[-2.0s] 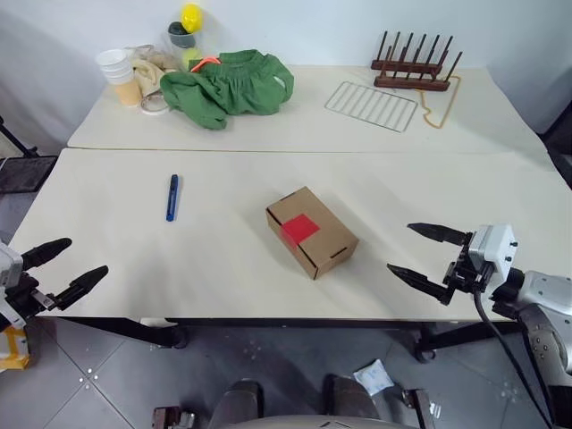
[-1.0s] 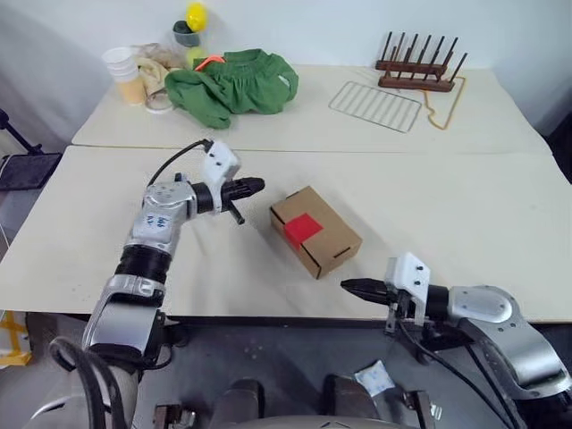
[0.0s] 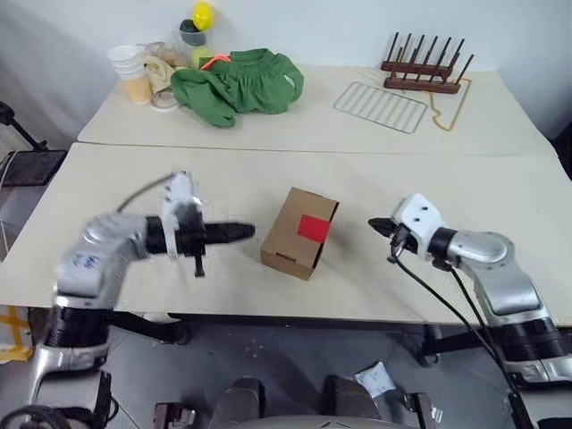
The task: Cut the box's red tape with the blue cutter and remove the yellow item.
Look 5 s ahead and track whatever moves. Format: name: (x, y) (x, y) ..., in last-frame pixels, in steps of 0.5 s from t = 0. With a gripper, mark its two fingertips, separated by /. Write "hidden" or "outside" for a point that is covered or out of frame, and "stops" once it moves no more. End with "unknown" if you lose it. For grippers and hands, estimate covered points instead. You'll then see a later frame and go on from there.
blue cutter: hidden (174, 198) (174, 198) (174, 198) (174, 198) (174, 198) (174, 198) (174, 198) (174, 198) (172, 199) (194, 224)
left gripper: (255, 228)/(255, 232) (258, 228)/(258, 232) (274, 248)/(274, 253) (285, 254)/(285, 259) (234, 251)/(243, 259) (96, 247)/(130, 264) (5, 291)/(57, 296) (147, 211)/(188, 208) (161, 209)/(188, 209) (165, 211)/(173, 213) (185, 233)/(190, 238)
right gripper: (368, 221)/(368, 223) (345, 235)/(345, 238) (326, 217)/(326, 221) (318, 205)/(318, 208) (334, 201)/(331, 211) (369, 195)/(357, 223) (364, 181)/(353, 236) (382, 173)/(373, 227) (382, 172)/(370, 223) (383, 169)/(369, 220) (379, 182)/(367, 235)

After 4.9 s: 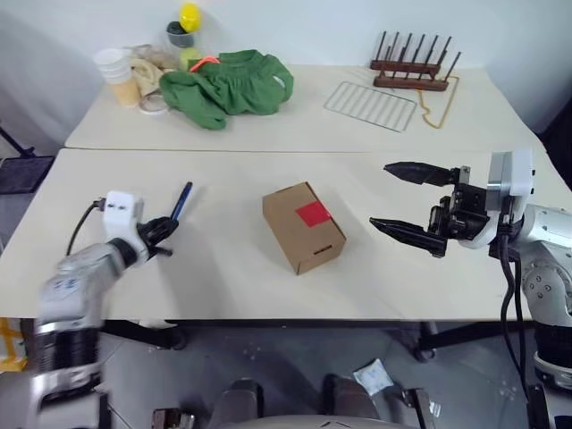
blue cutter: (177, 207) (264, 290) (312, 297) (320, 296) (318, 294) (317, 294) (316, 293) (316, 292) (316, 293) (316, 292) (308, 288)
left gripper: (170, 220)/(177, 223) (246, 285)/(243, 297) (298, 290)/(298, 301) (304, 291)/(304, 302) (303, 290)/(303, 301) (302, 290)/(302, 301) (302, 290)/(302, 301) (303, 290)/(303, 300) (302, 290)/(302, 300) (301, 289)/(301, 300) (293, 284)/(292, 294)
right gripper: (383, 167)/(369, 219) (360, 242)/(360, 298) (359, 296)/(357, 315) (342, 298)/(342, 303) (344, 292)/(345, 297) (344, 290)/(345, 295) (330, 294)/(329, 300) (332, 297)/(331, 301) (336, 290)/(336, 295) (325, 288)/(326, 292) (346, 269)/(345, 284)

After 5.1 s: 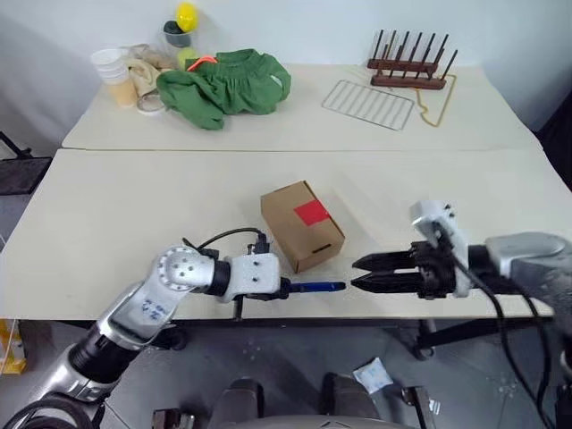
blue cutter: (306, 287) (324, 277) (331, 277) (329, 275) (329, 273) (328, 270) (323, 276) (327, 285) stops
left gripper: (290, 283)/(290, 292) (308, 273)/(307, 282) (317, 272)/(316, 281) (316, 271)/(314, 280) (315, 268)/(313, 277) (313, 265)/(311, 274) (309, 271)/(308, 280) (312, 281)/(310, 290) (309, 279)/(307, 288) (308, 280)/(306, 289) (302, 277)/(301, 296)
right gripper: (352, 265)/(350, 282) (351, 268)/(338, 284) (327, 275)/(324, 282) (331, 275)/(329, 280) (330, 275)/(328, 279) (328, 272)/(325, 275) (326, 278)/(324, 281) (322, 274)/(321, 277) (323, 278)/(322, 282) (327, 280)/(325, 284) (332, 281)/(331, 285)

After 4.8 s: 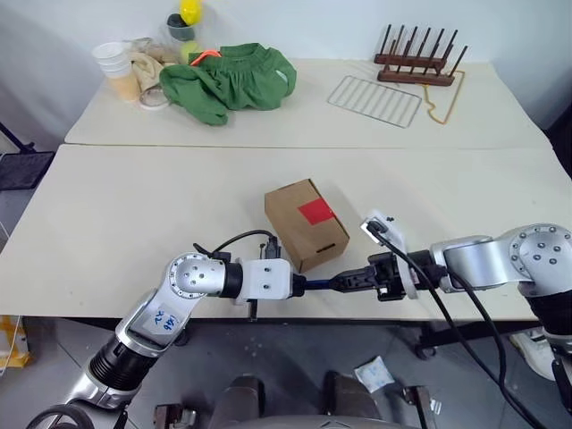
blue cutter: (325, 284) (327, 282) (366, 273) (404, 232) (380, 197) (351, 184) (343, 182) (342, 191) (344, 198) (348, 204) (353, 211)
left gripper: (307, 281)/(305, 290) (296, 270)/(295, 307) (262, 250)/(263, 276) (276, 214)/(277, 221) (305, 202)/(305, 206) (309, 204)/(309, 208) stops
right gripper: (330, 282)/(328, 285) (336, 280)/(334, 284) (383, 271)/(382, 276) (422, 233)/(421, 237) (391, 197)/(389, 201) (358, 184)/(357, 188) (350, 182)/(349, 186) (349, 192)/(349, 195) (351, 199)/(350, 203) (356, 209)/(355, 213) (365, 221)/(362, 225)

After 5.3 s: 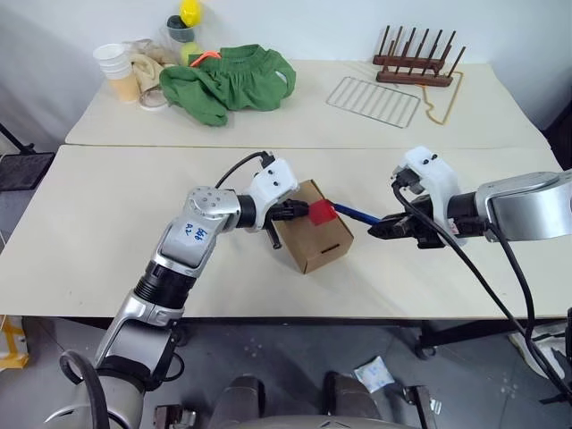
blue cutter: (357, 215) (358, 213) (358, 214) (361, 217) (361, 221) (355, 229) (356, 227) (365, 202) (347, 210) (350, 214) (354, 218)
right gripper: (370, 228)/(367, 231) (370, 224)/(367, 228) (371, 228)/(368, 233) (374, 235)/(371, 239) (374, 241)/(372, 245) (369, 252)/(367, 256) (369, 252)/(366, 256) (375, 227)/(373, 231) (357, 234)/(355, 238) (362, 239)/(359, 243) (366, 244)/(363, 248)

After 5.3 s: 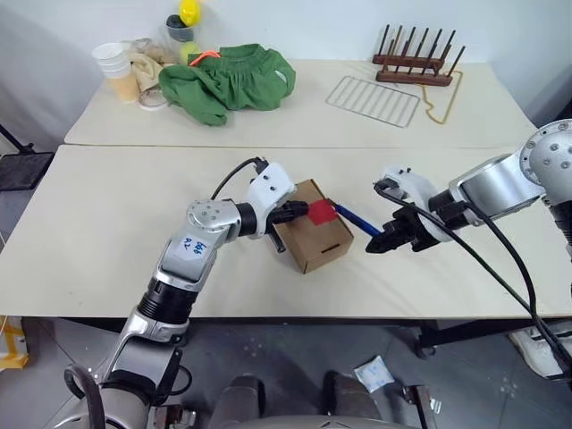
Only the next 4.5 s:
blue cutter: (356, 220) (359, 225) (364, 232) (368, 237) (373, 244) (366, 238) (379, 214) (445, 198) (457, 211) hidden
left gripper: (308, 206)/(308, 211) (309, 206)/(309, 211) (309, 206)/(309, 211) (309, 206)/(309, 211) (308, 206)/(308, 211) (308, 206)/(308, 211) (308, 206)/(308, 211) (305, 206)/(305, 210) (285, 192)/(285, 196) (248, 234)/(248, 239)
right gripper: (368, 247)/(366, 251) (371, 254)/(369, 258) (376, 261)/(373, 265) (380, 268)/(377, 271) (384, 273)/(382, 278) (378, 269)/(375, 274) (388, 248)/(386, 252) (440, 229)/(439, 232) (464, 227)/(452, 240) (376, 203)/(374, 209)

